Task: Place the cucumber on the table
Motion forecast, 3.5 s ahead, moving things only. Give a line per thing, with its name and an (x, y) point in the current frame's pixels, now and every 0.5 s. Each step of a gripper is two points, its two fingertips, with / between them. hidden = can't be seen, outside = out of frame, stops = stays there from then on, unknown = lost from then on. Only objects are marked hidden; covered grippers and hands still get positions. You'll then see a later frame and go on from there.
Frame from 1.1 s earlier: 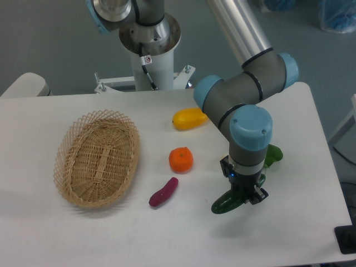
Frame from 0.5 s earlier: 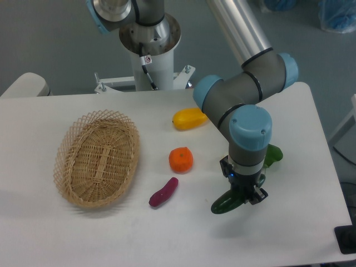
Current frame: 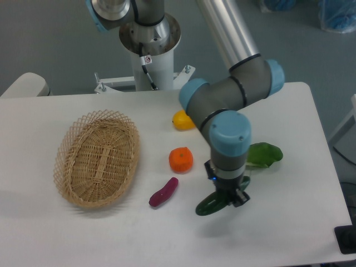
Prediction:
dark green cucumber: (223, 198) (196, 200) (176, 202) (173, 204) (174, 205) stops
gripper: (229, 199)/(223, 193) (200, 201)/(194, 195) (179, 204)/(174, 197) (179, 208)/(172, 199) (185, 216)/(170, 197) (187, 218)/(168, 195) (205, 217)/(184, 194) (229, 214)/(207, 190)

